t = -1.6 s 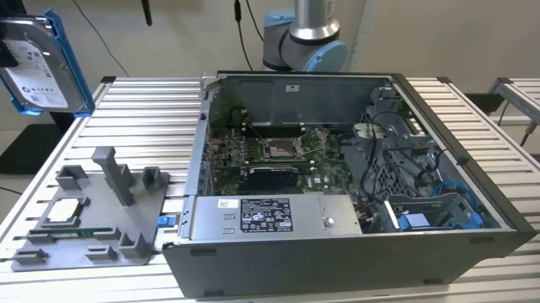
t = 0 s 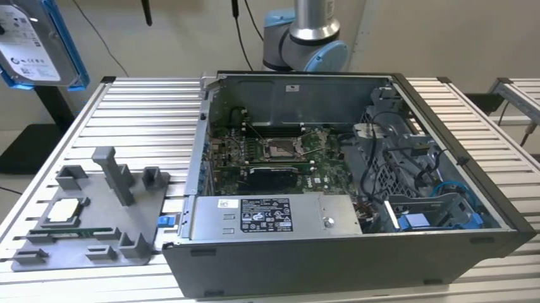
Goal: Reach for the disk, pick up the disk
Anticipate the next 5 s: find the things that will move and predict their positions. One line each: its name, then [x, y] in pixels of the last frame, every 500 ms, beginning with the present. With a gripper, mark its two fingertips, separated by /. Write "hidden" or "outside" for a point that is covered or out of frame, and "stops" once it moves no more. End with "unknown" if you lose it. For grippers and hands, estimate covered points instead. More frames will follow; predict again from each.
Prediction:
hard disk in blue caddy: [28, 40] [33, 38] [37, 36] [42, 35] [57, 35] [72, 35] [87, 35] [104, 35] [121, 35] [135, 36] [149, 36]
gripper: [6, 30]/[6, 30] [4, 25]/[4, 25] [5, 25]/[5, 25] [21, 25]/[21, 25] [38, 25]/[38, 25] [54, 25]/[54, 25] [71, 25]/[71, 25] [88, 25]/[88, 25] [105, 26]/[105, 26] [122, 26]/[122, 26] [137, 26]/[137, 26]

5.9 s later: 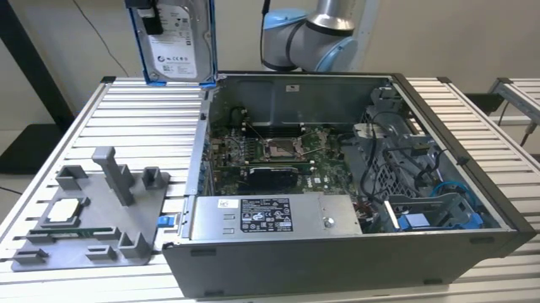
hard disk in blue caddy: [175, 37] [193, 38] [208, 39] [222, 39] [238, 40] [252, 40] [264, 41] [276, 41] [288, 42] [300, 42] [313, 42]
gripper: [161, 29]/[161, 29] [180, 31]/[180, 31] [194, 33]/[194, 33] [209, 34]/[209, 34] [224, 34]/[224, 34] [238, 35]/[238, 35] [250, 36]/[250, 36] [262, 36]/[262, 36] [273, 36]/[273, 36] [285, 37]/[285, 37] [297, 37]/[297, 37]

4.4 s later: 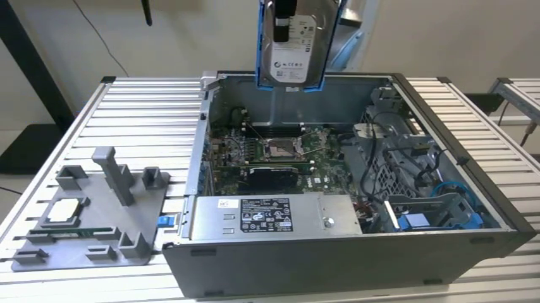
hard disk in blue caddy: [297, 42] [310, 42] [323, 42] [335, 42] [347, 42] [361, 42] [374, 42] [384, 42] [391, 42] [399, 43] [406, 43]
gripper: [283, 37]/[283, 37] [295, 37]/[295, 37] [307, 37]/[307, 37] [318, 38]/[318, 38] [331, 38]/[331, 38] [345, 38]/[345, 38] [358, 39]/[358, 39] [371, 39]/[371, 39] [381, 39]/[381, 39] [391, 39]/[391, 39] [393, 39]/[393, 39]

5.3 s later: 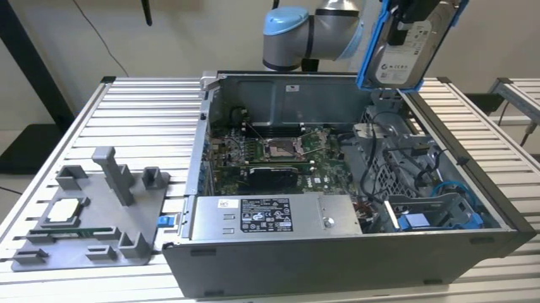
hard disk in blue caddy: [410, 43] [413, 46] [418, 49] [425, 54] [433, 63] [441, 72] [448, 81] [456, 90] [463, 101] [468, 114] [472, 126]
gripper: [394, 39]/[394, 39] [395, 40]/[395, 40] [401, 47]/[401, 47] [407, 53]/[407, 53] [415, 60]/[415, 60] [423, 68]/[423, 68] [432, 77]/[432, 77] [442, 87]/[442, 87] [454, 98]/[454, 98] [465, 111]/[465, 111] [470, 127]/[470, 127]

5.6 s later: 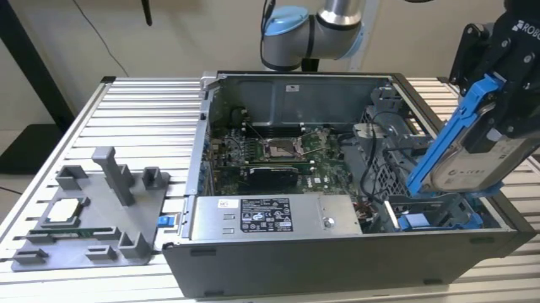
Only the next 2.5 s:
hard disk in blue caddy: [478, 141] [475, 149] [472, 156] [469, 163] [467, 167] [465, 170]
gripper: [471, 140]/[471, 140] [468, 148]/[468, 148] [465, 154]/[465, 154] [462, 160]/[462, 160] [459, 165]/[459, 165] [459, 166]/[459, 166]

